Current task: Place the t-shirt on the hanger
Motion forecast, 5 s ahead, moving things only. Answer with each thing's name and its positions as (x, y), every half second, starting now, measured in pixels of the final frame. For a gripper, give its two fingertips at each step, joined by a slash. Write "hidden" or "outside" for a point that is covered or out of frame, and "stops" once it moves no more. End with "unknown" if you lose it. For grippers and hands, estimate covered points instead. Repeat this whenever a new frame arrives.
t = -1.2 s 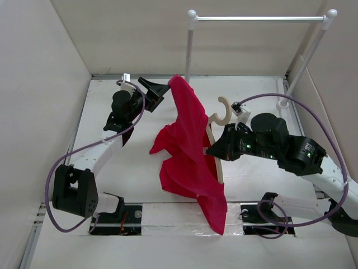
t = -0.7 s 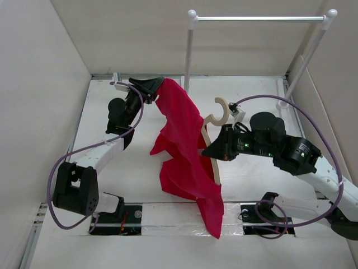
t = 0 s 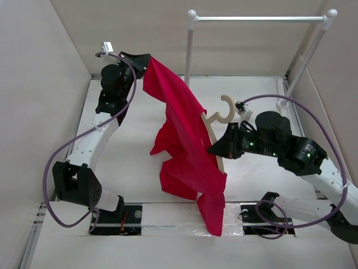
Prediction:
red t-shirt: (185, 144) (197, 136) (209, 130) (230, 108) (251, 84) (257, 78) (257, 81) (257, 81) (258, 87) stops
wooden hanger: (213, 135) (227, 111) (243, 93) (270, 58) (290, 36) (295, 34) (296, 37) (295, 38) (295, 43) stops
robot's left gripper: (147, 55)/(148, 54) (142, 35)/(143, 34) (141, 75)/(147, 71) (153, 102)/(160, 101) (146, 114)/(158, 114) (151, 114)/(161, 113) (154, 114)/(163, 113) (155, 114)/(164, 112) (156, 113)/(165, 112) (155, 102)/(165, 101) (150, 95)/(165, 95)
robot's right gripper: (208, 150)/(208, 150) (218, 102)/(218, 102) (234, 112)/(234, 112) (257, 77)/(258, 77) (274, 58)/(274, 58) (280, 50)/(280, 50) (278, 55)/(279, 55) (278, 56)/(279, 56) (278, 51)/(286, 59) (301, 38)/(312, 50) (260, 93)/(271, 92)

